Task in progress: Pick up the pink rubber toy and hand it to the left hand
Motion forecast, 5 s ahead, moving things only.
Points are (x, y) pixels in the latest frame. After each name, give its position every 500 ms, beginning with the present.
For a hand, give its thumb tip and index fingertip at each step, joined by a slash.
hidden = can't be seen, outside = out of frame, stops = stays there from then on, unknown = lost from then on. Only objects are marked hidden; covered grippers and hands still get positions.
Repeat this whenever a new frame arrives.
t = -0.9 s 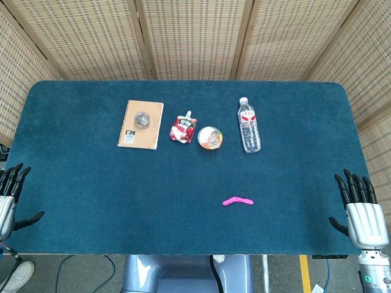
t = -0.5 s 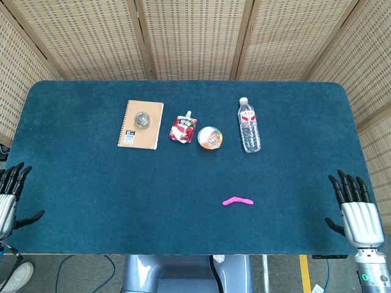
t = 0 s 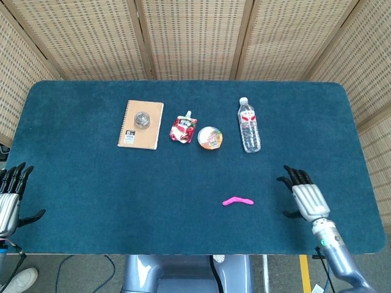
pink rubber toy: (238, 200) (238, 200) (238, 200) (238, 200) (237, 201) (237, 200) (229, 185) (213, 169) (199, 158) (191, 159) (191, 161)
left robot hand: (45, 211)/(33, 167) (45, 211)/(34, 167) (44, 210)/(32, 166) (45, 208)/(33, 165) (45, 208)/(32, 164) (46, 207)/(34, 164) (73, 189)/(75, 147) (135, 174)/(149, 147) (175, 170)/(191, 150) (177, 168)/(189, 151) (182, 169)/(192, 153)
right robot hand: (283, 212)/(277, 179) (252, 210)/(250, 189) (249, 207)/(246, 193) (245, 206)/(244, 196) (243, 205)/(242, 198) (242, 202)/(241, 196) (235, 187)/(234, 181) (219, 172)/(219, 165) (205, 162)/(206, 155) (197, 162)/(197, 156) (197, 165)/(197, 158)

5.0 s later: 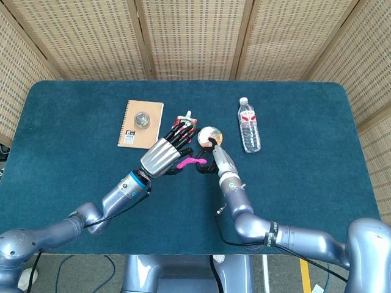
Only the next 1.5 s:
left robot hand: (182, 169)/(192, 153) (188, 165)/(194, 156) (188, 164)/(193, 156) (189, 162)/(192, 156)

